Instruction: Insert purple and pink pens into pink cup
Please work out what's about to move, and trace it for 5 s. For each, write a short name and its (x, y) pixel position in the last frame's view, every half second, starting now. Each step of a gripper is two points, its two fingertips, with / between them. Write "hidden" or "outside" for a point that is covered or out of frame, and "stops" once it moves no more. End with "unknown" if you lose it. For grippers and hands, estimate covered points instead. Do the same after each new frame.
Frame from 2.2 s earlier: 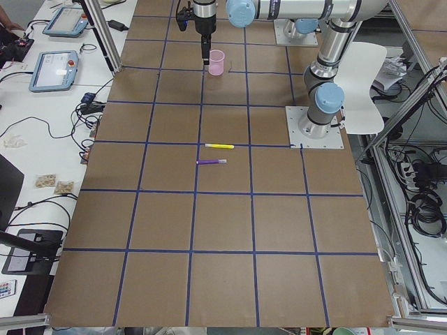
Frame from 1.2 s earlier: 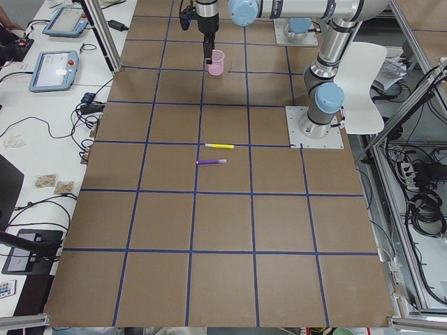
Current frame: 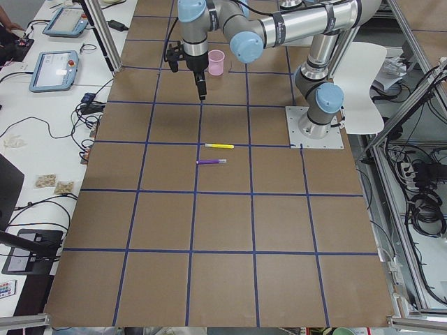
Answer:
purple pen: (211, 162) (211, 162) (211, 162) (211, 162) (210, 161) (209, 160) (207, 159) (203, 150) (195, 129) (193, 116) (196, 111)
pink pen: hidden hidden (212, 9) (212, 9) (211, 9) (208, 7) (205, 6) (204, 9) (203, 17) (204, 26) (207, 36)
robot's left gripper: (202, 99)/(199, 83) (198, 138)/(194, 121) (197, 157)/(196, 140) (199, 166)/(198, 150) (200, 167)/(199, 155) (201, 164)/(200, 160) (200, 163)/(200, 160) (188, 157)/(188, 154) (177, 133)/(177, 130) (178, 111)/(179, 108) (182, 106)/(183, 103)
robot's right gripper: outside (209, 11)/(201, 5) (210, 14)/(203, 8) (211, 14)/(205, 10) (210, 14)/(206, 12) (209, 13)/(207, 12) (205, 6)/(203, 5) (196, 15)/(194, 13) (196, 19)/(194, 18) (204, 29)/(202, 27) (204, 38)/(202, 36)

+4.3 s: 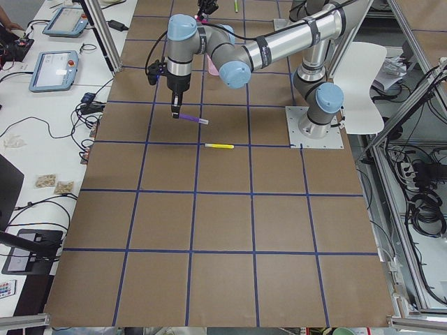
purple pen: (191, 118) (195, 113) (198, 108) (198, 99) (198, 91) (197, 86) (195, 77) (192, 64) (194, 54) (200, 48) (204, 48)
pink pen: (203, 21) (206, 31) (208, 42) (210, 48) (210, 54) (213, 58) stops
robot's left gripper: (176, 118)/(177, 115) (181, 108)/(181, 105) (184, 107)/(184, 104) (184, 100)/(184, 97) (184, 92)/(183, 89) (184, 88)/(183, 86) (183, 83)/(182, 81) (181, 67)/(180, 64) (184, 55)/(183, 52) (192, 48)/(191, 46) (196, 48)/(194, 46)
robot's right gripper: (200, 22)/(198, 21) (205, 34)/(204, 32) (203, 42)/(201, 40) (204, 45)/(203, 43) (205, 49)/(203, 47) (208, 51)/(202, 45) (201, 43)/(194, 34) (191, 14)/(186, 5) outside stops

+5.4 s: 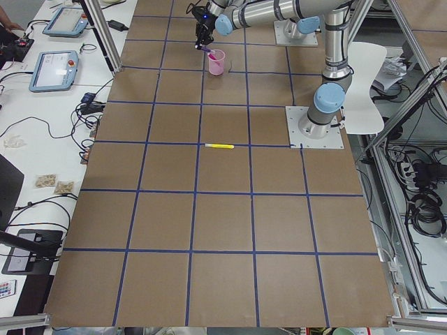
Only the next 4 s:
purple pen: (207, 50) (210, 54) (214, 59) stops
robot's left gripper: (198, 50)/(197, 48) (201, 54)/(199, 52) (203, 54)/(201, 51) (205, 52)/(197, 42) (195, 62)/(192, 51) (195, 67)/(194, 53) (200, 70)/(203, 55) (212, 66)/(216, 52) (214, 65)/(217, 51)

